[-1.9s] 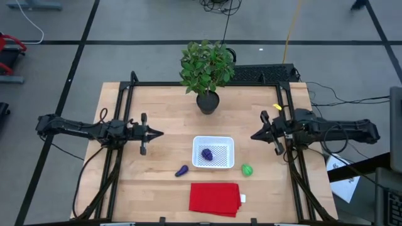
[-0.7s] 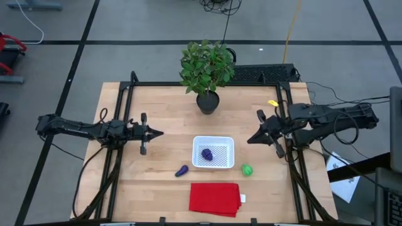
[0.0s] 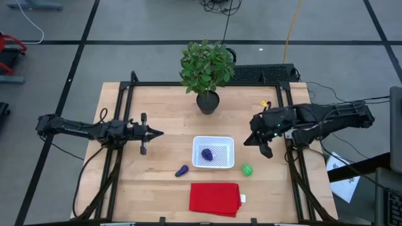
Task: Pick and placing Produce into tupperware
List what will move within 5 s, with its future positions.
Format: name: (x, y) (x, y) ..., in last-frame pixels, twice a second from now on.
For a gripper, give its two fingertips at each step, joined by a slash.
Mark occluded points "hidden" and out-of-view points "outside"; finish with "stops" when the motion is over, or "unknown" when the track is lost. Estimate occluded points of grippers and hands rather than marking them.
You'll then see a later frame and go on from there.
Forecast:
robot's right gripper: (244, 144)/(244, 144) (247, 146)/(247, 146) (250, 156)/(250, 156) (250, 162)/(250, 162) (250, 163)/(250, 163) (247, 167)/(248, 160) (249, 168)/(253, 159) (248, 171)/(252, 162) (248, 172)/(252, 162) (246, 173)/(251, 164) (244, 174)/(250, 166)

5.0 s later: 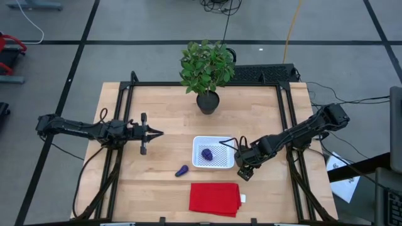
green toy vegetable: hidden hidden hidden hidden hidden (243, 163) (239, 156) (241, 151) (242, 149) (240, 149) (233, 148)
robot's right gripper: (244, 174)/(250, 166) (243, 175)/(249, 168) (245, 175)/(250, 167) (245, 174)/(250, 168) (245, 174)/(249, 167) (243, 171)/(247, 165) (237, 165)/(239, 158) (242, 157)/(245, 150) (244, 157)/(246, 149) (243, 157)/(245, 149) (233, 154)/(235, 147)

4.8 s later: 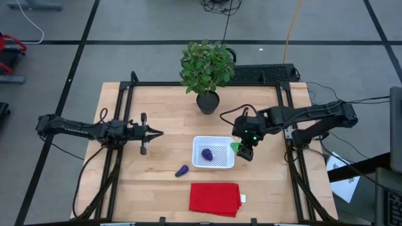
green toy vegetable: (236, 148) (228, 148) (219, 148) (218, 152) (216, 155) (213, 154) hidden hidden hidden (217, 159) (217, 159)
robot's right gripper: (237, 155)/(239, 147) (226, 151)/(227, 144) (222, 154)/(222, 146) (221, 152)/(217, 144) (221, 156)/(214, 149) (215, 156)/(209, 149) (221, 156)/(216, 149) (220, 158)/(216, 151) stops

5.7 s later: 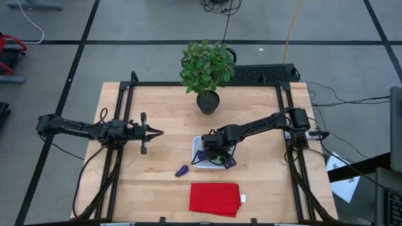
robot's right gripper: (220, 160)/(216, 152) (221, 161)/(216, 152) (222, 161)/(217, 152) (222, 161)/(217, 152) (219, 160)/(215, 151) (220, 160)/(216, 150) (220, 157)/(217, 151) (221, 156)/(219, 151) (222, 154)/(221, 152) (220, 151)/(220, 151) (232, 147)/(232, 147)

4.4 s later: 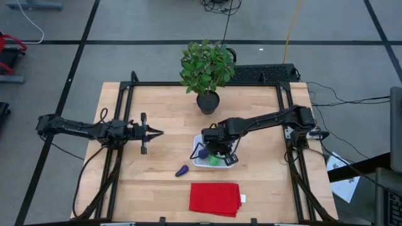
robot's right gripper: (221, 153)/(221, 153) (229, 147)/(229, 147) (236, 141)/(236, 141) (243, 133)/(243, 133) (251, 126)/(251, 126) (251, 127)/(251, 127) (254, 126)/(254, 126) (253, 128)/(253, 128) (251, 128)/(251, 128) (250, 131)/(250, 131) (249, 134)/(249, 134)

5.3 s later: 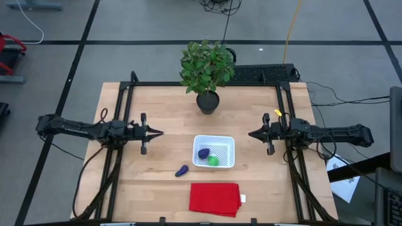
robot's left gripper: (164, 133)/(164, 134) (164, 133)/(164, 134) (164, 132)/(164, 133) (166, 131)/(166, 133) (174, 146)/(174, 147) (176, 154)/(176, 155) (173, 159)/(173, 160) (176, 164)/(177, 166) (183, 171)/(184, 172) (181, 170)/(181, 171) (182, 173)/(182, 174)

